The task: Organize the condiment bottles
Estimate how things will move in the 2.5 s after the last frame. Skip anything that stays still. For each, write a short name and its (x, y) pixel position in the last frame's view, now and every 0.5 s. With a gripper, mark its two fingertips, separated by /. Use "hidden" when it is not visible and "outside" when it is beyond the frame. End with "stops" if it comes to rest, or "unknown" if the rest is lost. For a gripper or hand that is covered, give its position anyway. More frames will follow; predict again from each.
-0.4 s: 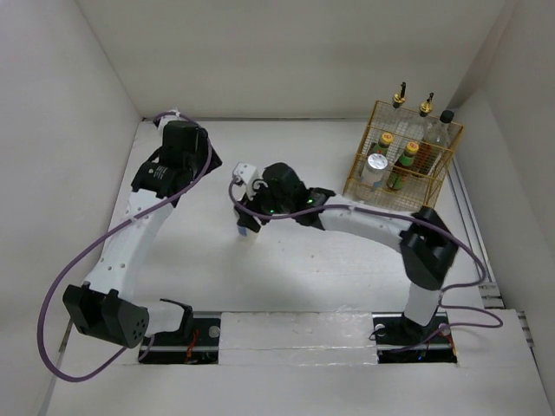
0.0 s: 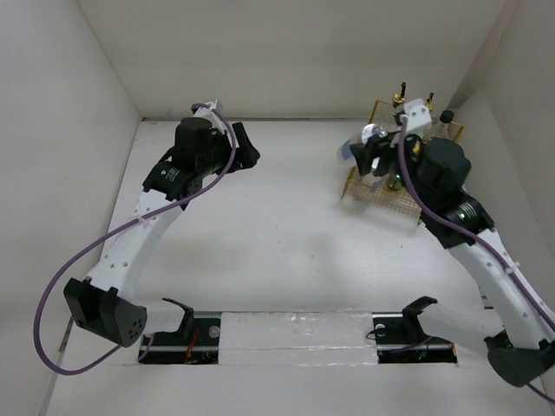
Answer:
white shaker jar with silver lid and blue label: (361, 143) (410, 182) (416, 179) (411, 186) stops
robot's left gripper: (231, 158)/(259, 154) (248, 159)/(277, 159) (254, 160)/(282, 161) (255, 160)/(283, 162) (256, 160)/(284, 162) (260, 144)/(287, 146)
robot's right gripper: (350, 144)/(373, 135) (404, 169)/(427, 169) (410, 162)/(432, 164) (401, 182)/(421, 184) (400, 163)/(432, 166) (401, 114)/(441, 110)

